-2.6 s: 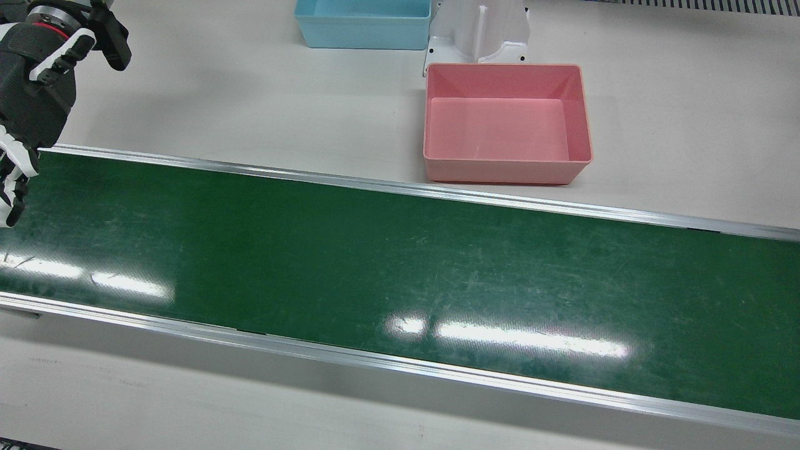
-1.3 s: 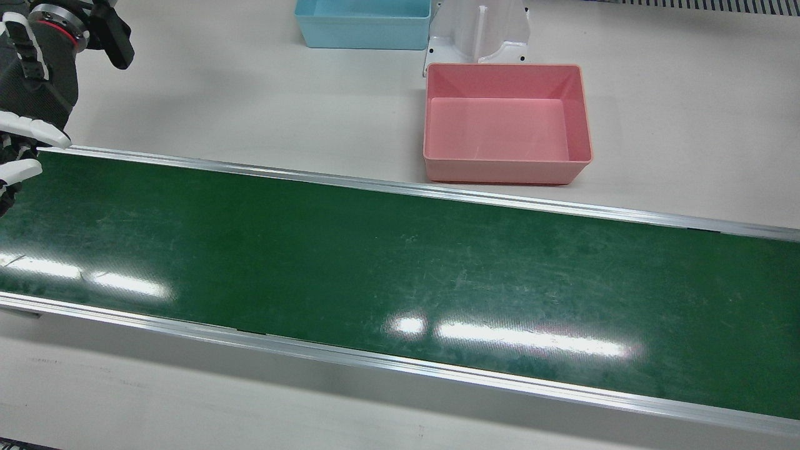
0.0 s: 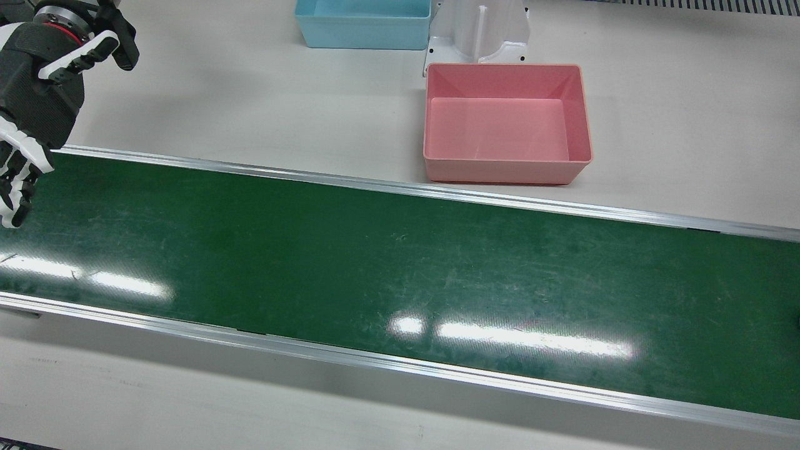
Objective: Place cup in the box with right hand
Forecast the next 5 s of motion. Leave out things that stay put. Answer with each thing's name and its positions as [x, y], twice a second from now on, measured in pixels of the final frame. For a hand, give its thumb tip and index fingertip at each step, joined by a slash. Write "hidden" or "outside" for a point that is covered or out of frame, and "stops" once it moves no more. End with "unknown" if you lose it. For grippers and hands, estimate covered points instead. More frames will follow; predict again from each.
black and white robot hand: [115, 39]/[50, 170] [112, 37]/[45, 171] [108, 36]/[41, 172] [105, 34]/[35, 171] [101, 32]/[27, 165] [97, 30]/[18, 160] [95, 29]/[14, 157] [99, 31]/[21, 160] [105, 34]/[33, 163] [112, 38]/[45, 166] [112, 37]/[39, 165]

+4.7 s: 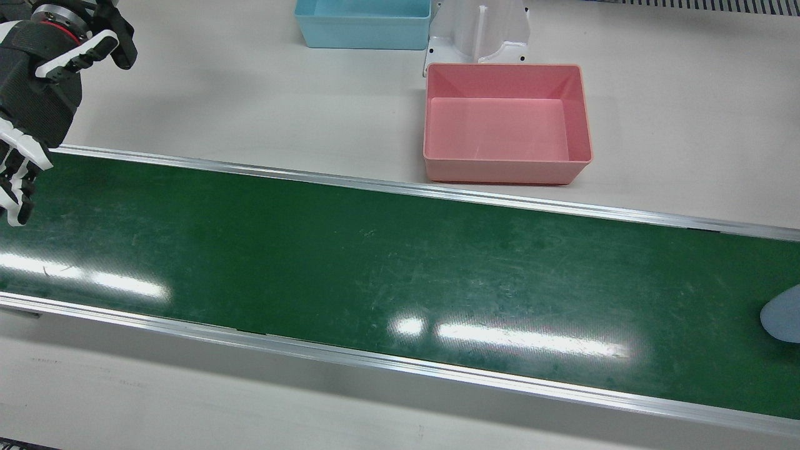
light blue plastic cup: [788, 312] [786, 311] [784, 310] [783, 308] [782, 307] [780, 305] [778, 304] [777, 303] [775, 302] [772, 301] [769, 300]
black and white robot hand: [114, 39]/[49, 167] [111, 37]/[35, 164] [108, 35]/[22, 160] [111, 37]/[37, 160] [114, 38]/[40, 160] [116, 38]/[33, 160] [117, 39]/[28, 160] [117, 39]/[34, 162] [117, 39]/[40, 164] stops

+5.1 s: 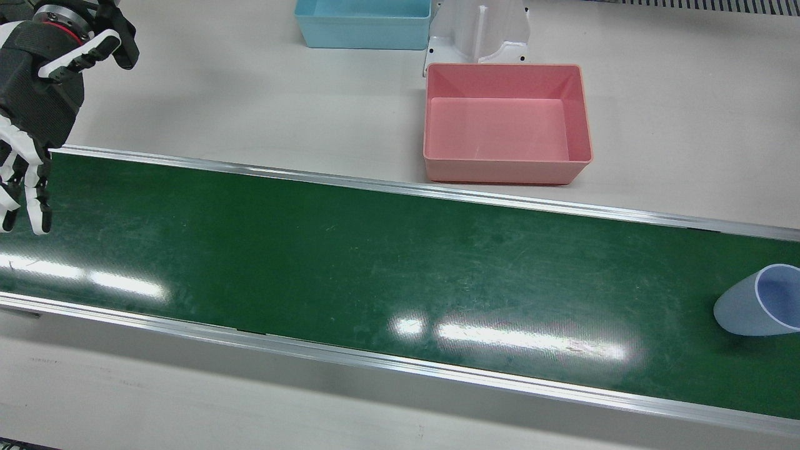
light blue plastic cup: [768, 300] [764, 299] [761, 298] [757, 297] [752, 297] [747, 296] [743, 295] [738, 295] [733, 294] [728, 293] [723, 293]
black and white robot hand: [116, 39]/[40, 164] [116, 38]/[42, 161] [116, 38]/[44, 159] [117, 38]/[51, 156] [118, 38]/[70, 152] [119, 39]/[83, 146] [121, 40]/[92, 139] [122, 39]/[88, 144] [124, 38]/[77, 155] [124, 37]/[69, 160] [123, 37]/[63, 163]

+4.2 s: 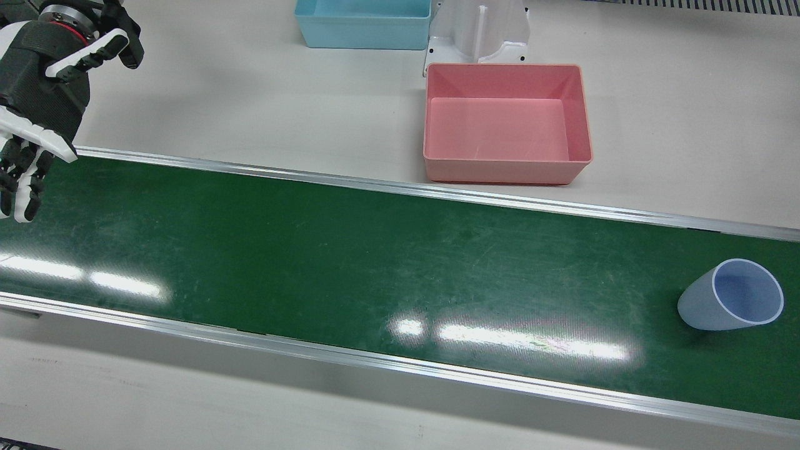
light blue plastic cup: [731, 294] [726, 293] [721, 293] [716, 292] [711, 292] [706, 291] [701, 290] [696, 289] [690, 289] [685, 288] [680, 288]
black and white robot hand: [125, 37]/[74, 159] [124, 37]/[67, 161] [122, 37]/[61, 163] [122, 38]/[58, 165] [124, 43]/[66, 166] [126, 45]/[70, 167] [128, 45]/[72, 167] [129, 44]/[73, 166] [130, 44]/[73, 165] [128, 41]/[70, 163] [126, 37]/[65, 160]

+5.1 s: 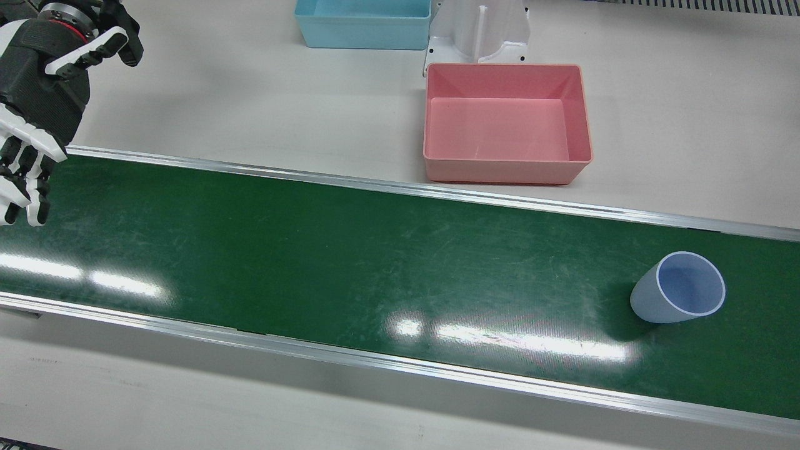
light blue plastic cup: [679, 288] [674, 287] [669, 286] [663, 285] [659, 285] [654, 284] [649, 284] [644, 283] [639, 282] [635, 281] [630, 281]

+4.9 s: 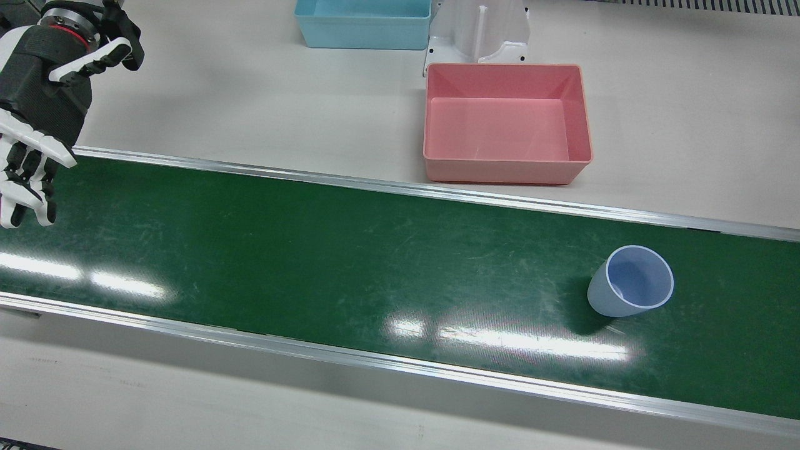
light blue plastic cup: [631, 281] [627, 280] [622, 279] [617, 279] [613, 278] [608, 278] [603, 277] [598, 276] [593, 275] [589, 274] [584, 274]
black and white robot hand: [128, 46]/[74, 165] [129, 50]/[77, 167] [131, 54]/[81, 170] [131, 56]/[82, 172] [128, 56]/[75, 172] [124, 55]/[68, 173] [131, 52]/[78, 172] [145, 48]/[99, 168] [158, 51]/[118, 170] [171, 55]/[137, 173] [181, 58]/[153, 175]

